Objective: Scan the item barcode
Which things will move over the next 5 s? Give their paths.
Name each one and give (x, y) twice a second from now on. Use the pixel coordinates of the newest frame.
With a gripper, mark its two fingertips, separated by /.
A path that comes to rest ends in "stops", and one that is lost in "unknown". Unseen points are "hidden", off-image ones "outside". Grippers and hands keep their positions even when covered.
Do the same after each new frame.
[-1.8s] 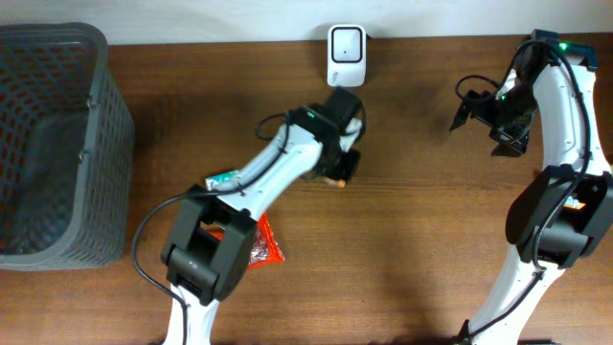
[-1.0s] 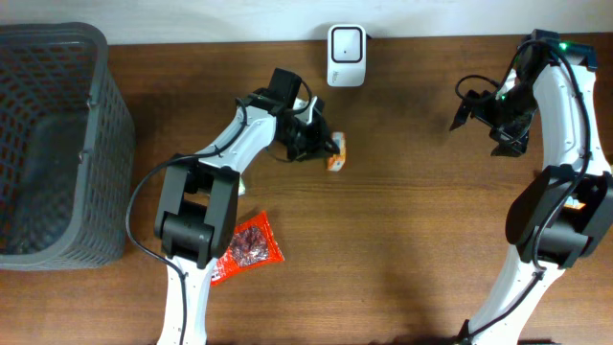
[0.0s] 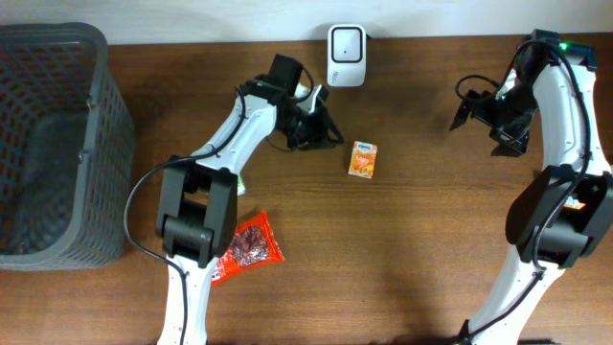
small orange tissue pack: (363, 160) (363, 160) (362, 160) (359, 157) (355, 154) (345, 148) (338, 144) stops
robot's left gripper: (337, 144)/(344, 141) (359, 160)/(359, 160) (357, 163)/(357, 163) (350, 159)/(350, 159) (346, 155)/(346, 155) (341, 152)/(341, 152) (327, 151)/(327, 151) (307, 132)/(318, 133) (259, 81)/(311, 83) (258, 105)/(310, 112) (272, 146)/(317, 152)

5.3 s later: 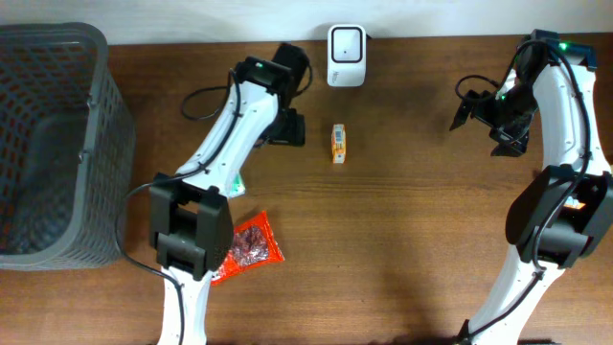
small orange tissue pack: (338, 144) (338, 144) (338, 144) hidden hidden (369, 161) (374, 164) stops
robot's left gripper: (246, 139)/(290, 141) (316, 134)/(357, 140) (325, 148)/(343, 151) (315, 145)/(319, 145) (354, 154)/(357, 153) (317, 164)/(345, 159) (312, 136)/(342, 138) (278, 127)/(308, 127) (250, 128)/(282, 127) (240, 127)/(273, 125) (240, 127)/(273, 125)
robot's right gripper: (451, 129)/(490, 152) (452, 129)/(490, 152) (451, 129)/(490, 152) (451, 129)/(490, 152) (452, 129)/(490, 152) (452, 129)/(490, 152) (451, 125)/(488, 149) (381, 130)/(413, 143) (352, 153)/(377, 162) (360, 157)/(381, 163) (357, 159)/(374, 163)

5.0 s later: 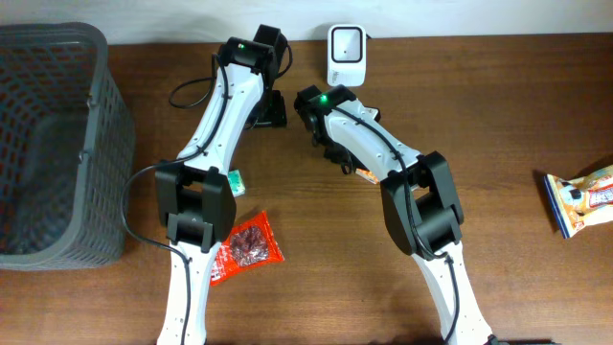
small orange tissue pack: (374, 164) (374, 166) (365, 132) (355, 81) (345, 34) (352, 40) (453, 83) (542, 136) (566, 171) (557, 161) hidden
robot's left gripper: (240, 127)/(273, 125) (240, 128)/(273, 125) (239, 128)/(273, 126) (238, 128)/(273, 125) (238, 128)/(272, 126) (238, 128)/(272, 126) (236, 132)/(273, 130) (236, 140)/(273, 138) (234, 144)/(272, 142) (217, 138)/(262, 136) (188, 134)/(243, 128)
robot's right gripper: (357, 159)/(374, 163) (372, 168)/(372, 168) (366, 134)/(367, 134) (338, 67)/(339, 67) (342, 47)/(343, 47) (346, 41)/(346, 42) (450, 64)/(450, 64) (563, 149)/(563, 149) (578, 152)/(605, 180) (516, 98)/(551, 129) (434, 117)/(482, 129)

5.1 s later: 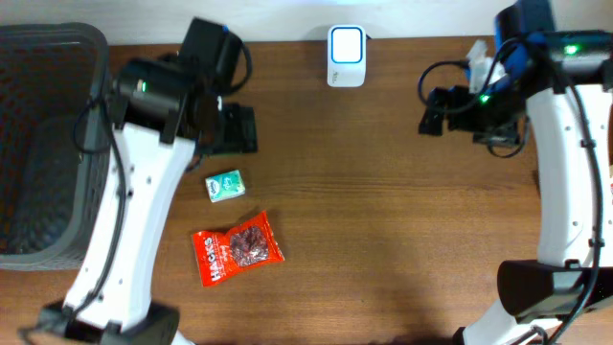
red Hacks candy bag: (239, 249) (239, 249) (239, 249) (243, 245) (267, 219) (306, 184) (327, 166) (327, 166) (320, 162) (288, 143) (256, 129)
robot's left gripper: (186, 145)/(243, 139) (208, 212)/(260, 209) (227, 243)/(274, 238) (232, 253)/(271, 244) (266, 213)/(289, 207) (317, 164)/(338, 161) (297, 141)/(326, 135) (275, 175)/(310, 166) (306, 177)/(316, 174) (296, 156)/(296, 156) (256, 107)/(256, 107)
robot's right gripper: (420, 131)/(469, 139) (393, 141)/(438, 146) (391, 134)/(436, 137) stops

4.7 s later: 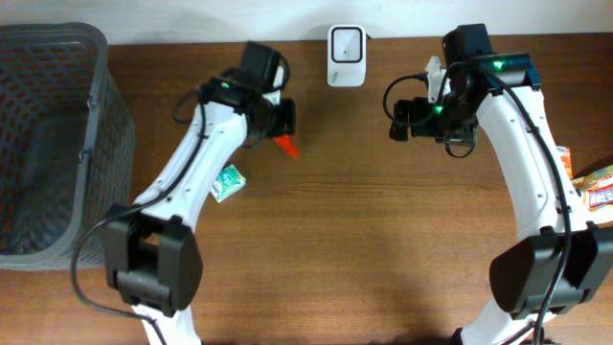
red Hacks candy bag: (278, 136) (244, 125) (244, 137) (261, 141) (276, 143) (316, 162) (275, 149) (284, 152) (316, 157) (315, 162) (343, 168)
robot's left gripper: (282, 124)/(282, 124) (235, 110)/(235, 110) (243, 124)/(243, 124) (258, 130)/(258, 130) (268, 128)/(268, 128) (298, 150)/(298, 150) (267, 130)/(267, 130) (276, 133)/(276, 133) (310, 140)/(310, 140) (324, 142)/(336, 141) (334, 140)/(347, 140)
robot's right gripper: (391, 134)/(436, 138) (391, 134)/(436, 138) (391, 134)/(436, 138) (391, 134)/(436, 138) (391, 134)/(436, 138) (391, 134)/(436, 138) (389, 127)/(433, 131) (380, 130)/(380, 130) (337, 157)/(337, 157) (322, 165)/(322, 165) (391, 170)/(391, 170)

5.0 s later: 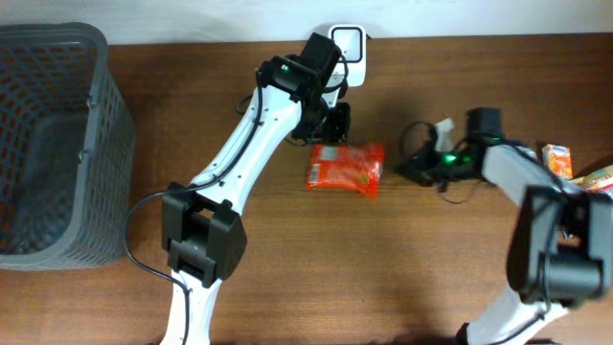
red Hacks candy bag: (345, 169) (352, 172) (353, 172) (353, 172) (355, 173) (361, 175) stops
robot's left gripper: (336, 139)/(348, 139) (283, 111)/(302, 108) (238, 129)/(284, 126) (232, 132)/(279, 130) (237, 129)/(284, 125) (233, 129)/(280, 125) (238, 148)/(283, 144) (280, 171)/(318, 165) (319, 180)/(355, 179) (323, 176)/(352, 177) (319, 174)/(352, 176)
robot's right gripper: (397, 169)/(397, 169) (419, 157)/(419, 157) (357, 167)/(357, 167) (372, 175)/(373, 175) (337, 169)/(337, 169) (347, 168)/(361, 170) (389, 149)/(429, 165) (422, 147)/(462, 168) (422, 147)/(462, 167) (422, 147)/(461, 167) (405, 158)/(443, 178)

